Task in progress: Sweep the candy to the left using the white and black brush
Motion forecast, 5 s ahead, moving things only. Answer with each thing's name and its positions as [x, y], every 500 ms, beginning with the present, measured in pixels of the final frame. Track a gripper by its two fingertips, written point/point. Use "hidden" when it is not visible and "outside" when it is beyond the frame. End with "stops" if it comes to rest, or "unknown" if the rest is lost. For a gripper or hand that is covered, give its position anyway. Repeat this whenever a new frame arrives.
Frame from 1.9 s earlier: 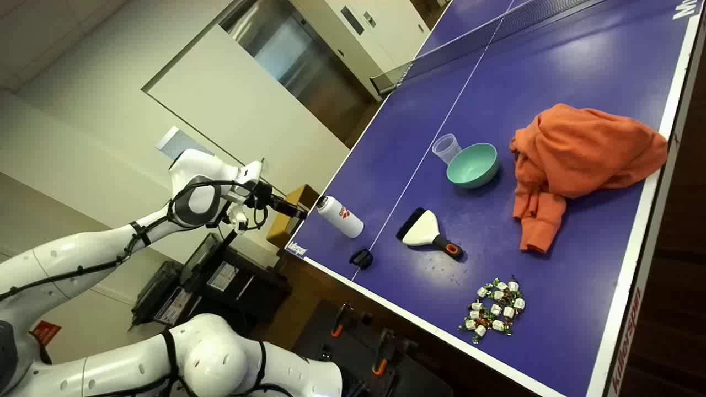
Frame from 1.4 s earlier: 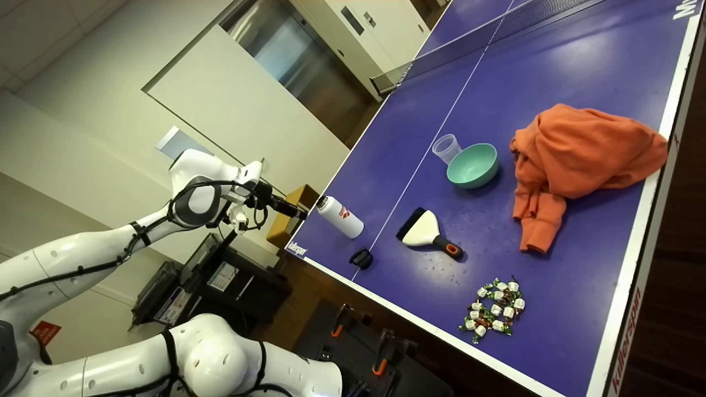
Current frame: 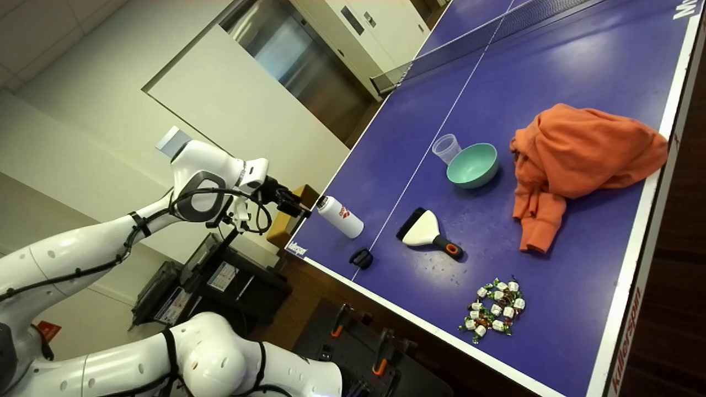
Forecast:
gripper: [310, 214]/[301, 201] [338, 216]/[332, 193] [360, 220]/[358, 191] [362, 219]/[362, 191] [382, 227]/[391, 197] [393, 235]/[409, 210] [405, 242]/[422, 217] [403, 237]/[419, 213] [409, 240]/[425, 216] [417, 248]/[434, 225] [423, 251]/[439, 228]

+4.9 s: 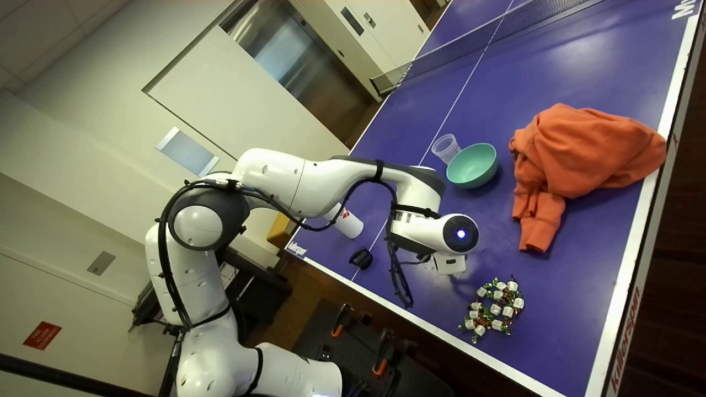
gripper: [423, 250]/[439, 228] [425, 253]/[440, 230] [425, 249]/[440, 227] [424, 245]/[439, 223] [427, 248]/[443, 226] [431, 252]/[447, 231] [432, 253]/[448, 232] [435, 247]/[446, 233] [438, 243]/[444, 234] [433, 242]/[440, 234] [427, 240]/[434, 231]

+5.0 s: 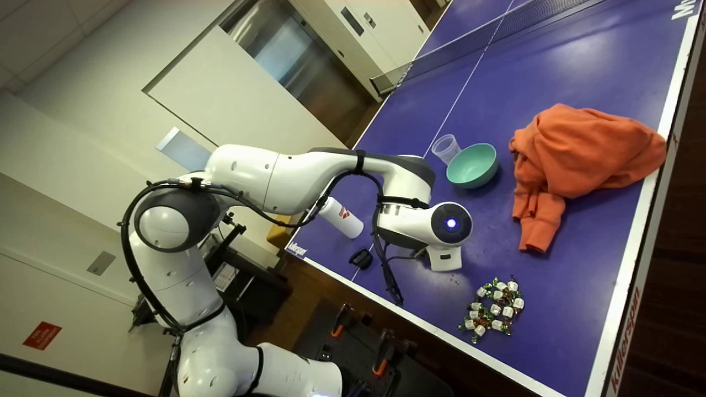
white and black brush: hidden hidden [444, 223] [452, 222] [473, 221] [485, 223] [496, 225] [525, 254] [536, 277] [538, 298] [540, 309]
gripper: [427, 240]/[434, 231] [432, 241]/[443, 233] [442, 246]/[453, 239] [445, 245]/[458, 240] [459, 247]/[474, 246] [466, 247]/[481, 249] [466, 251]/[482, 255] [479, 271]/[493, 283] [472, 277]/[482, 292] [471, 286]/[479, 302] [474, 302]/[476, 323]

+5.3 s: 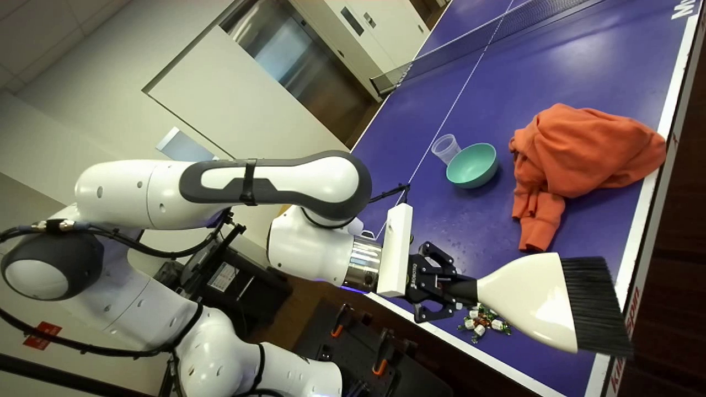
white and black brush: [537, 300] [519, 267] [514, 297] [505, 319] [499, 324] [493, 325] [477, 323] [460, 315] [447, 303] [433, 290] [435, 293]
pile of wrapped candy: [493, 309] [493, 309] [493, 309] [493, 309] [493, 309] [493, 309] [491, 306] [487, 300] [481, 293] [476, 286] [473, 282]
gripper: [472, 284]/[473, 304] [460, 256]/[462, 273] [456, 274]/[454, 291] [456, 295]/[451, 311] [453, 294]/[448, 309] [448, 294]/[442, 309] [437, 295]/[431, 309] [424, 289]/[419, 302] [408, 277]/[404, 289] [396, 268]/[393, 279] [402, 282]/[399, 294]

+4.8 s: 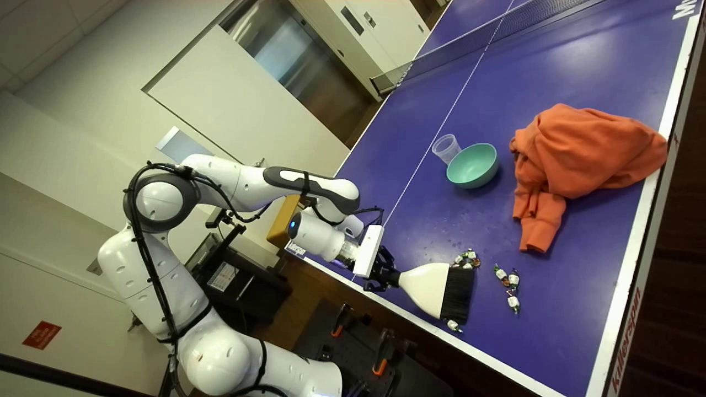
white and black brush: [430, 288] [443, 301] [458, 292] [455, 276] [428, 311] [440, 333] [440, 336] [448, 335] [467, 319] [492, 306] [506, 311]
gripper: [398, 275]/[395, 286] [408, 280]/[404, 293] [419, 271]/[415, 285] [414, 257]/[413, 271] [392, 294]/[389, 308] [401, 310]/[397, 325] [401, 312]/[397, 327] [405, 313]/[402, 329] [422, 298]/[419, 313] [446, 279]/[444, 295] [461, 290]/[459, 304]

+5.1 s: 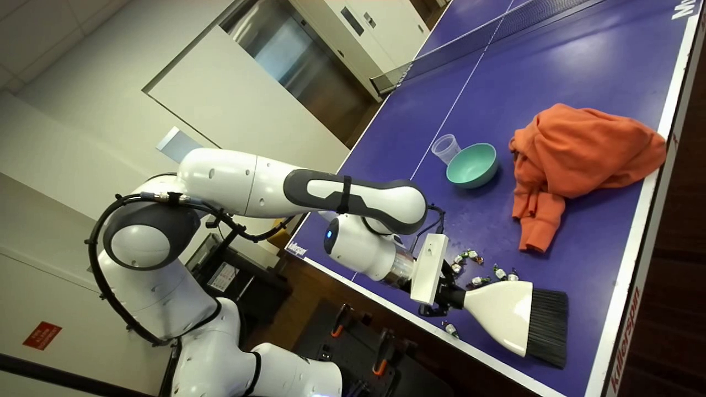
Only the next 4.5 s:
white and black brush: [507, 315] [499, 306] [490, 293] [479, 282] [460, 277] [443, 271] [435, 272] [438, 279] [460, 301] [476, 329]
pile of wrapped candy: [473, 282] [473, 282] [473, 282] [473, 282] [464, 279] [455, 276] stops
gripper: [460, 292]/[457, 306] [453, 286]/[451, 300] [447, 277]/[445, 291] [438, 269]/[437, 282] [423, 266]/[422, 278] [408, 263]/[407, 274] [397, 260]/[396, 271] [401, 264]/[400, 276] [426, 282]/[422, 296] [434, 294]/[428, 309]

